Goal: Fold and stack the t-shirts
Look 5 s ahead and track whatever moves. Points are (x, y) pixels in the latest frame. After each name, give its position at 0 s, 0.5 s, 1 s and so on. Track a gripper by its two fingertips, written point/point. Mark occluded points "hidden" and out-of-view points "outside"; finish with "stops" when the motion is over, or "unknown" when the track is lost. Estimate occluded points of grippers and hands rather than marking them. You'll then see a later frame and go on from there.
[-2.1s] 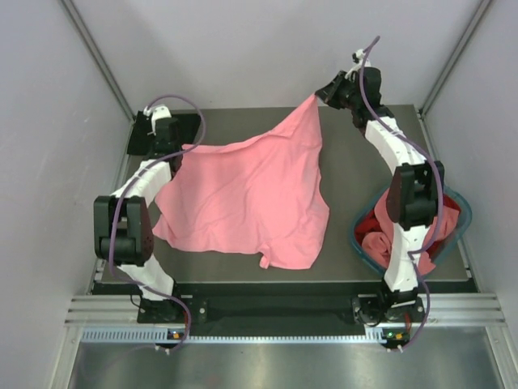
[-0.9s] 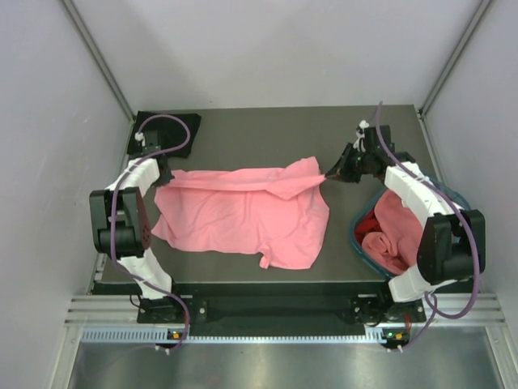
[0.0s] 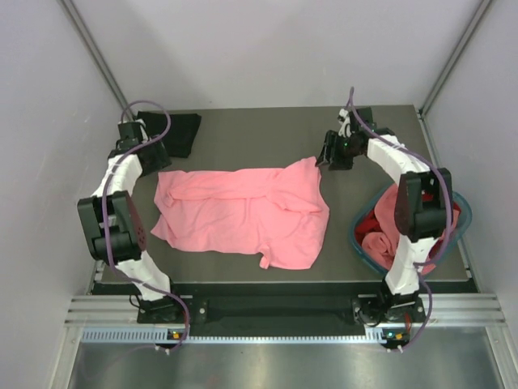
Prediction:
pink t-shirt: (247, 211) (247, 211) (247, 211) (248, 209) (250, 196) (252, 186) (252, 186) (252, 186) (252, 186) (250, 185) (247, 182)
robot's left gripper: (151, 172)/(168, 164) (157, 178)/(173, 170) (159, 179)/(173, 173) (166, 175)/(166, 175) (156, 168)/(156, 168) (133, 167)/(153, 156) (147, 216)/(164, 203) (151, 226)/(166, 212) (151, 227)/(166, 213) (153, 226)/(166, 213) (155, 227)/(171, 213)
robot's right gripper: (317, 165)/(329, 168) (312, 167)/(323, 170) (310, 168)/(320, 171) (317, 167)/(317, 167) (332, 143)/(332, 143) (329, 141)/(340, 144) (319, 175)/(326, 175) (319, 230)/(328, 230) (315, 229)/(323, 229) (314, 217)/(314, 217) (300, 168)/(302, 169)

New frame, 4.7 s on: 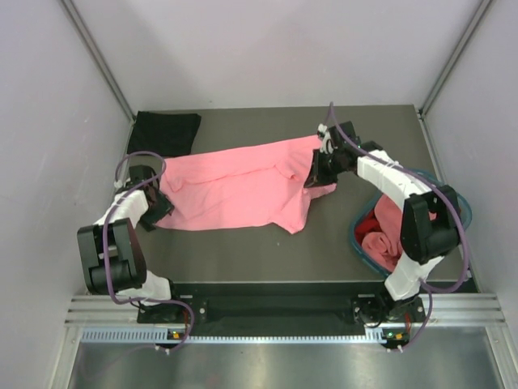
robot's left gripper: (156, 227)/(169, 215) (155, 227)/(170, 214) (157, 220)/(164, 215) (162, 222)/(162, 222) stops
robot's right gripper: (306, 186)/(306, 186) (299, 165)/(307, 168) (314, 200)/(321, 202) (307, 198)/(314, 199) (303, 199)/(303, 199) (270, 175)/(277, 175) (293, 175)/(301, 178) (290, 167)/(295, 168) (288, 170)/(293, 171) (289, 177)/(295, 178) (288, 179)/(294, 180)

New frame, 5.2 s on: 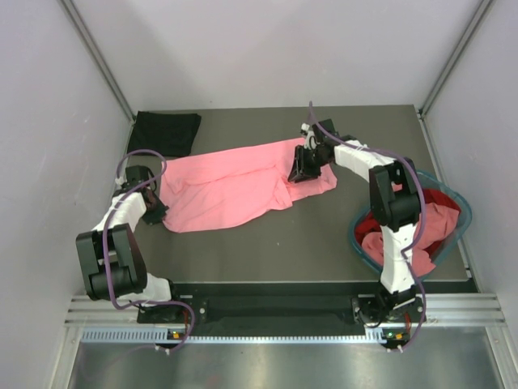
pink t-shirt: (245, 181) (245, 181) (245, 181) (245, 181) (246, 182) (247, 184) (252, 195) (254, 205) stops
robot's left gripper: (162, 220)/(162, 220) (163, 220)/(163, 220) (163, 220)/(163, 220) (163, 220)/(163, 220) (163, 221)/(163, 221) (160, 222)/(160, 222) (159, 236)/(159, 236) (159, 246)/(159, 245) (134, 249)/(145, 227) (159, 194)/(169, 184) (168, 190)/(175, 184)
robot's right gripper: (289, 181)/(294, 181) (289, 180)/(294, 181) (288, 177)/(294, 177) (288, 178)/(294, 178) (294, 179)/(294, 179) (317, 188)/(317, 188) (337, 234)/(337, 234) (343, 256)/(343, 256) (328, 205)/(340, 206) (329, 143)/(339, 146) (322, 145)/(328, 147)

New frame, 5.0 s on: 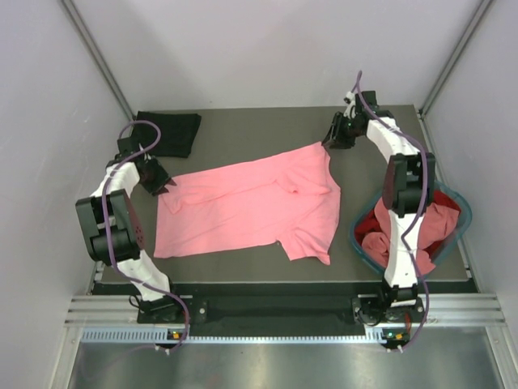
pink t-shirt: (253, 207) (253, 207) (253, 207) (253, 207) (253, 207) (253, 207) (253, 207) (253, 207) (252, 204) (251, 199) (251, 195)
robot's left gripper: (168, 190)/(175, 184) (174, 205)/(178, 201) (170, 213)/(177, 206) (174, 211)/(175, 210) (174, 207)/(174, 207) (173, 204)/(173, 204) (173, 202)/(173, 202) (171, 196)/(171, 196) (163, 173)/(163, 173) (162, 164)/(162, 164) (159, 158)/(159, 158)
robot's right gripper: (322, 145)/(328, 148) (321, 159)/(328, 161) (323, 160)/(330, 162) (323, 165)/(330, 167) (324, 183)/(331, 185) (325, 185)/(331, 187) (324, 190)/(330, 192) (326, 187)/(326, 187) (323, 147)/(323, 147) (321, 122)/(321, 122) (318, 111)/(318, 111)

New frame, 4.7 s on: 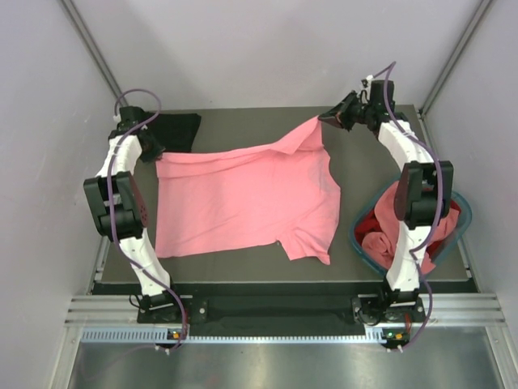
robot's left gripper: (160, 158)/(160, 158) (160, 154)/(160, 154) (160, 151)/(160, 151) (163, 166)/(163, 166) (162, 177)/(162, 177) (161, 188)/(161, 188) (162, 195)/(162, 195) (162, 196)/(162, 196) (158, 200)/(163, 196) (161, 179)/(163, 178) (178, 176)/(179, 174)
robot's right gripper: (319, 118)/(319, 118) (317, 108)/(317, 108) (317, 113)/(317, 113) (322, 139)/(322, 139) (326, 161)/(326, 161) (332, 169)/(332, 169) (333, 176)/(333, 176) (333, 183)/(333, 183) (333, 184)/(339, 187) (324, 141)/(330, 144) (318, 143)/(324, 147)

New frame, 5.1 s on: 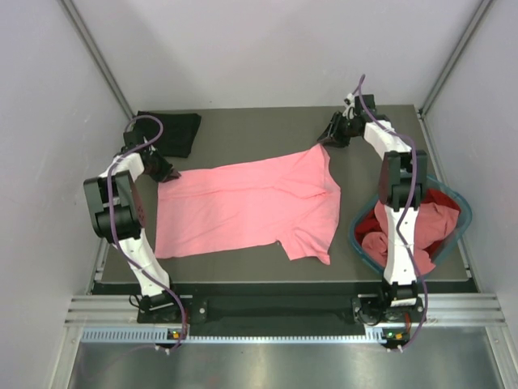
robot's left gripper: (179, 176)/(179, 175) (177, 180)/(178, 180) (176, 181)/(177, 181) (178, 177)/(183, 172) (212, 198)/(217, 195) (221, 203)/(227, 201) stops
robot's right gripper: (317, 142)/(322, 145) (317, 145)/(317, 145) (327, 150)/(327, 150) (337, 143)/(345, 146) (298, 195)/(307, 193) (296, 198)/(304, 195) (298, 184)/(300, 183) (299, 157)/(304, 155) (293, 168)/(301, 167) (292, 167)/(299, 167) (290, 171)/(295, 171)

